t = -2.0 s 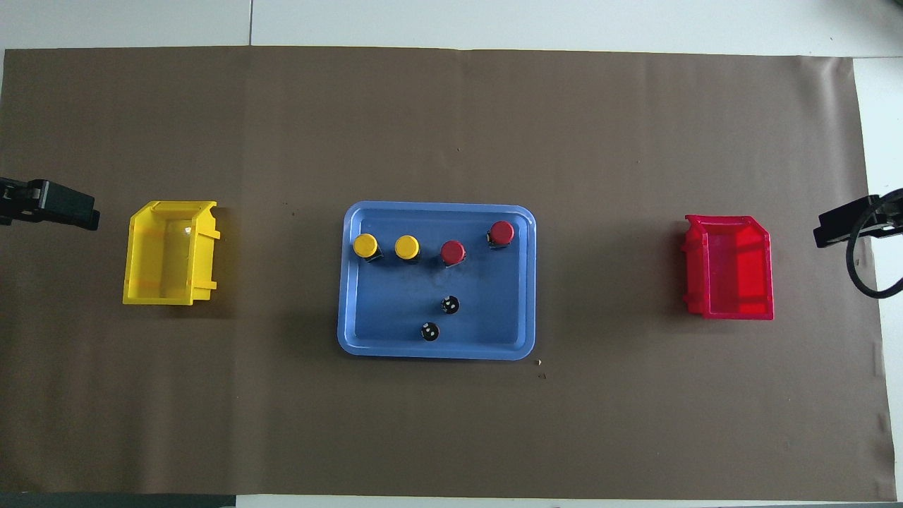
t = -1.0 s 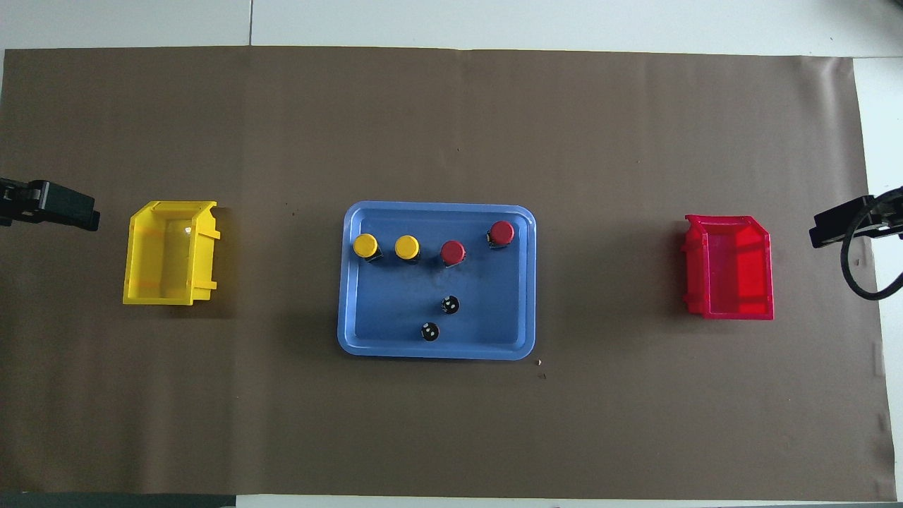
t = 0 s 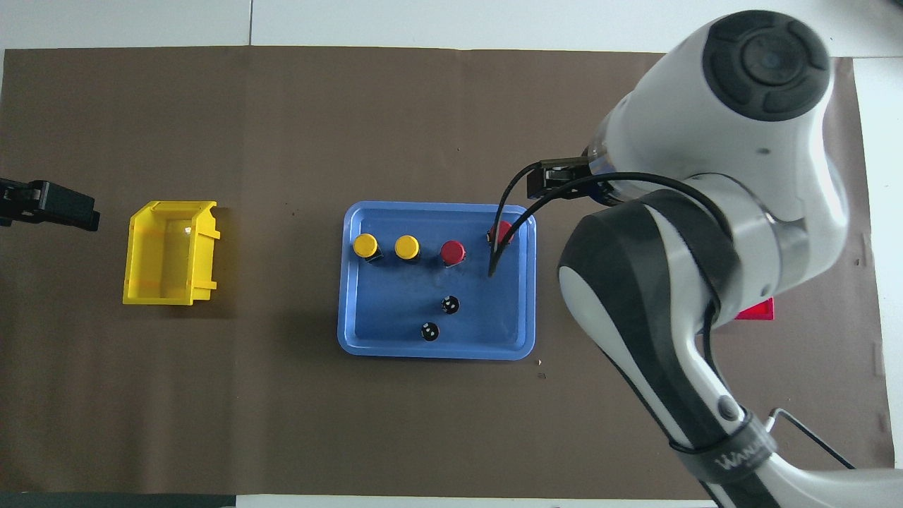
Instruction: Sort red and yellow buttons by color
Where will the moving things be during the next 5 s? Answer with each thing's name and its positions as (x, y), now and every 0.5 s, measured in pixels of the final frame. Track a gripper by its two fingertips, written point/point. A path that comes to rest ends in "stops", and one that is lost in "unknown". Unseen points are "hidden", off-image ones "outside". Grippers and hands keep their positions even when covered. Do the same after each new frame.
red push button: (501, 234) (501, 234) (501, 234) hidden (525, 229) (741, 242) (735, 271) (735, 278) (733, 284) stops
yellow push button: (367, 247) (367, 247) (367, 247) (367, 247) (367, 247) (367, 247) (367, 247) (367, 247) (370, 245) (293, 237) (150, 241)
robot's left gripper: (87, 219)/(3, 215) (87, 219)/(3, 215) (87, 219)/(3, 215) (87, 219)/(3, 215) (90, 220)/(8, 216) (295, 234)/(244, 240) (382, 238)/(344, 246) (380, 237)/(345, 245) (375, 239)/(353, 244) (306, 224)/(279, 228) (143, 229)/(116, 228)
robot's right gripper: (615, 192)/(548, 194) (541, 205)/(484, 205) (524, 227)/(477, 229) (519, 231)/(485, 233) (536, 218)/(512, 220) (776, 231)/(751, 238) (763, 261)/(740, 270) (759, 268)/(737, 277) (754, 278)/(732, 286) (761, 275)/(726, 287) (760, 230)/(701, 247)

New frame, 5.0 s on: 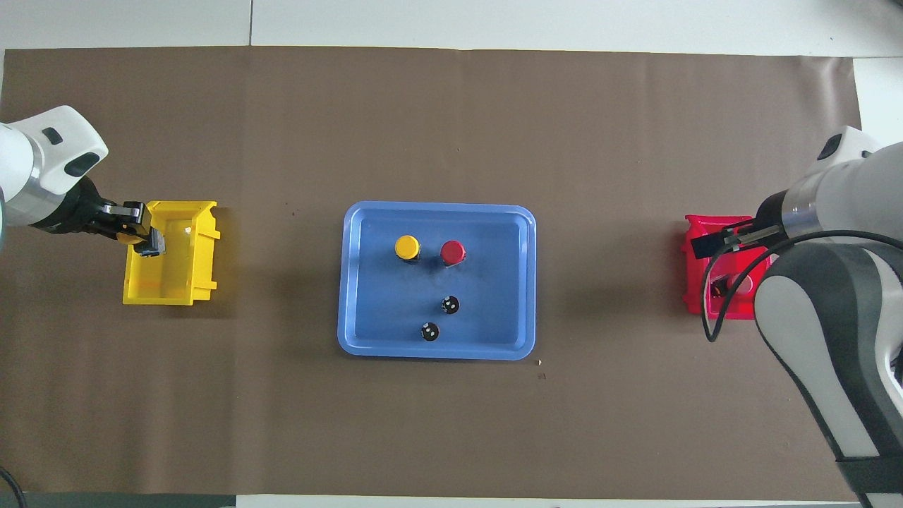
red push button: (451, 254) (451, 254) hidden hidden hidden hidden (749, 239) (738, 250) (727, 261) (718, 271) (718, 271)
yellow push button: (140, 241) (152, 271) (164, 275) (167, 275) (167, 275) (167, 275) (167, 275) (167, 275) (167, 275) hidden (167, 275)
yellow push button: (408, 248) (408, 248) (408, 248) (408, 248) (408, 248) (408, 248) (408, 248) (408, 248) (408, 248) (403, 239) (213, 200)
robot's left gripper: (141, 231)/(114, 230) (153, 264)/(128, 263) (169, 271)/(145, 270) (175, 265)/(131, 263) (86, 218)/(9, 214) (132, 192)/(55, 188) (383, 209)/(327, 216) (423, 234)/(370, 241) (423, 239)/(378, 246) (407, 233)/(384, 237) (224, 189)/(195, 192)
robot's right gripper: (749, 226)/(689, 242) (529, 225)/(467, 225) (480, 246)/(427, 248) (476, 252)/(435, 253) (470, 251)/(447, 252) (626, 220)/(600, 226) (774, 233)/(751, 243) (759, 243)/(738, 254) (750, 249)/(727, 259) (803, 224)/(749, 248) outside/(834, 238)

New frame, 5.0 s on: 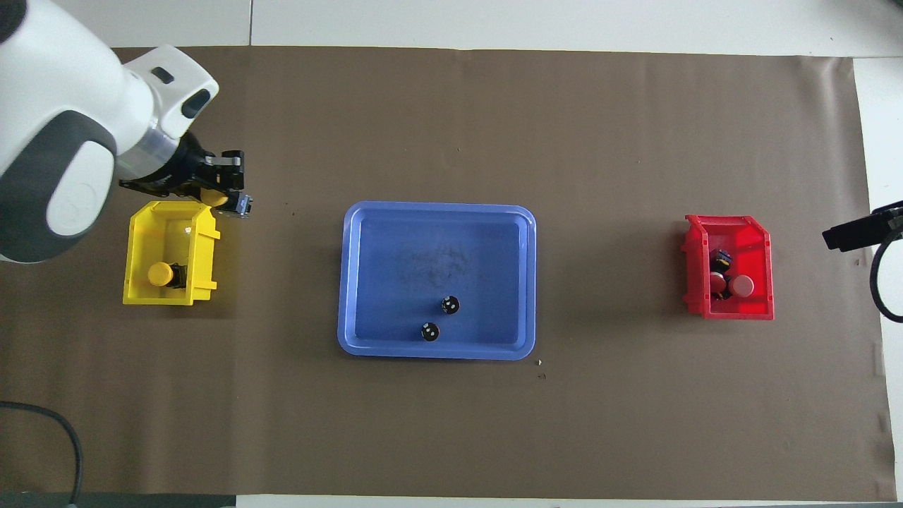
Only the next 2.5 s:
yellow push button: (226, 200) (147, 212) (155, 225) (166, 228) stops
robot's left gripper: (241, 191)/(212, 194) (130, 202)/(103, 203) (155, 223)/(131, 224) (168, 227)/(145, 228) (161, 212)/(121, 214) (100, 201)/(26, 203)
robot's right gripper: outside/(832, 238) outside/(861, 236) outside/(845, 237) outside/(833, 238) stops

